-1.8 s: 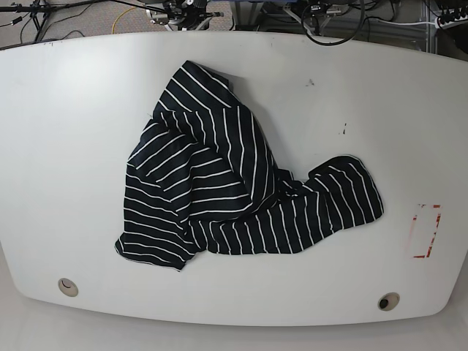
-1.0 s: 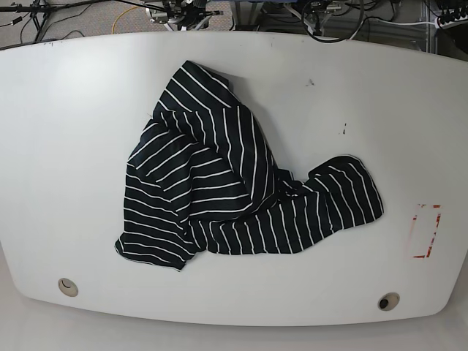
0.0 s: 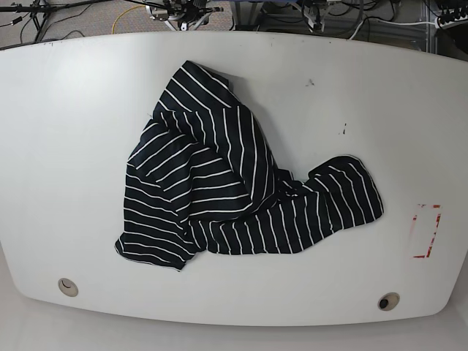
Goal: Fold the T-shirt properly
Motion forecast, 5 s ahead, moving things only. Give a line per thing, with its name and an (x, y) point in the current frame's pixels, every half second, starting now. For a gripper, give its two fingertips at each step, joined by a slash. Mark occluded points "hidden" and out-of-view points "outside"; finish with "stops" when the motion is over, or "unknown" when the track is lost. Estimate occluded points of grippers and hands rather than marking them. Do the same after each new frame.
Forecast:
robot's left gripper: (306, 10)/(298, 10) (306, 9)/(298, 9) (307, 8)/(299, 8) (308, 6)/(300, 7) (311, 7)/(303, 7) (312, 8)/(304, 8) (314, 3)/(306, 3) outside outside (342, 5)/(333, 4) (342, 4)/(333, 2)
robot's right gripper: (205, 23)/(203, 23) (205, 23)/(203, 23) (205, 23)/(203, 23) (206, 21)/(204, 21) (206, 21)/(204, 21) (206, 21)/(204, 21) (205, 20)/(203, 20) (203, 3)/(201, 3) (208, 3)/(206, 3) (209, 4)/(207, 4) outside

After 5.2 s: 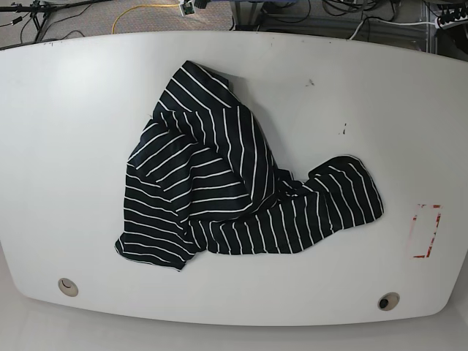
robot's left gripper: outside (347, 0)/outside (359, 11)/(348, 10) (366, 17)/(355, 16) (370, 20)/(359, 18) (382, 33)/(370, 32) (388, 58)/(376, 57) (397, 78)/(386, 77) (403, 116)/(392, 116) (409, 117)/(378, 115) (410, 126)/(377, 123)
robot's right gripper: (210, 0)/(208, 1) outside outside (198, 1)/(196, 1) (197, 2)/(195, 3) (192, 7)/(189, 8) (189, 43)/(187, 44) (189, 60)/(187, 61) (186, 100)/(184, 101) (196, 106)/(169, 114) (196, 130)/(161, 141)

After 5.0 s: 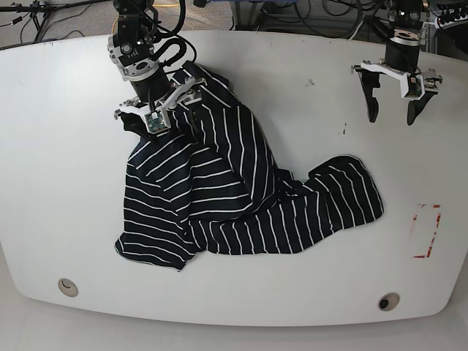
robot's left gripper: (410, 126)/(377, 123) (406, 129)/(374, 128) (408, 131)/(376, 130) (408, 134)/(376, 133) (407, 131)/(375, 129) (410, 126)/(377, 125) (409, 126)/(377, 125) (409, 129)/(377, 128) stops
robot's right gripper: (196, 130)/(161, 141) (190, 140)/(154, 151) (193, 175)/(157, 187) (221, 209)/(184, 227) (261, 197)/(228, 222) (269, 220)/(238, 243) (277, 224)/(248, 245) (245, 231)/(218, 245) (220, 230)/(193, 244) (209, 236)/(179, 243) (177, 202)/(149, 204)

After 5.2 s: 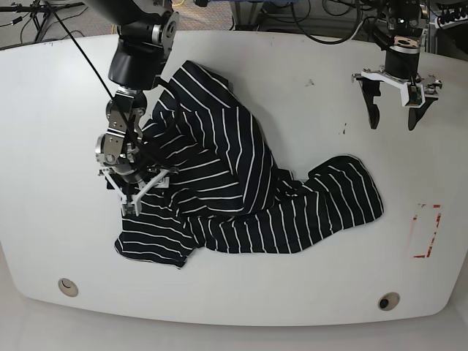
navy T-shirt with white stripes: (225, 181) (206, 180) (197, 178) (196, 176) (196, 175) (196, 175) (196, 175) (196, 175) (196, 175) (196, 175) (190, 175)
robot's left gripper: (409, 132)/(376, 130) (409, 132)/(376, 130) (407, 131)/(375, 130) (402, 137)/(370, 135) (387, 140)/(354, 135) (388, 155)/(354, 151) (378, 165)/(342, 160) (371, 151)/(336, 145) (369, 166)/(334, 162) (366, 165)/(331, 160) (347, 151)/(313, 144)
robot's right gripper: (163, 192)/(136, 191) (131, 184)/(106, 181) (125, 182)/(101, 178) (134, 171)/(107, 170) (135, 178)/(117, 177) (145, 174)/(122, 175) (156, 177)/(131, 180) (166, 182)/(149, 185) (186, 170)/(165, 175) (174, 175)/(154, 179) (132, 192)/(113, 192)

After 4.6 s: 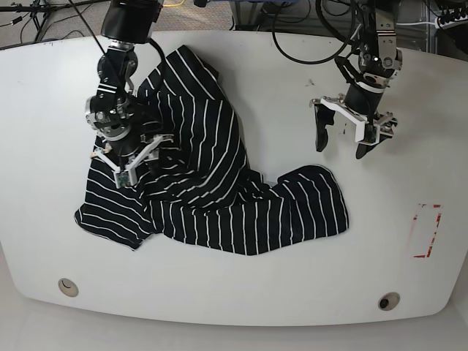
navy T-shirt with white stripes: (196, 175) (189, 175) (184, 175) stops
robot's left gripper: (359, 162)/(325, 156) (347, 153)/(313, 146) (360, 164)/(326, 157) (317, 173)/(283, 162) (317, 173)/(283, 162) (319, 167)/(286, 156) (302, 156)/(271, 143) (318, 156)/(291, 144) (316, 165)/(287, 153) (322, 166)/(293, 155) (321, 166)/(292, 154)
robot's right gripper: (157, 176)/(137, 179) (141, 196)/(121, 197) (203, 178)/(182, 188) (178, 160)/(158, 169) (169, 177)/(148, 186) (178, 169)/(158, 179) (176, 173)/(155, 182) (180, 156)/(160, 166) (161, 170)/(140, 178) (106, 172)/(85, 174) (102, 156)/(75, 152)

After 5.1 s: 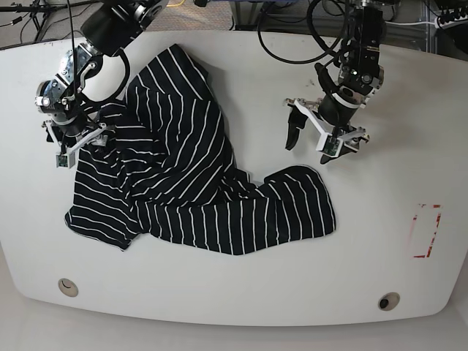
navy T-shirt with white stripes: (184, 175) (186, 174) (187, 174) (189, 173) (191, 174) (191, 174) (191, 173) (200, 166) (219, 160) (232, 179) (240, 216)
robot's left gripper: (321, 166)/(292, 154) (321, 166)/(292, 154) (345, 177)/(310, 167) (368, 187)/(334, 189) (342, 188)/(311, 191) (327, 198)/(302, 202) (307, 200)/(307, 200) (349, 199)/(349, 199) (374, 219)/(373, 219) (390, 238)/(389, 238) (420, 292)/(419, 292)
robot's right gripper: (102, 154)/(75, 150) (108, 154)/(84, 149) (105, 154)/(104, 154) (117, 151)/(116, 151) (120, 151)/(118, 151) (119, 150)/(118, 150) (117, 149)/(115, 149) (102, 164)/(100, 164) (101, 188)/(99, 189) (102, 220)/(100, 220) (82, 274)/(80, 275)

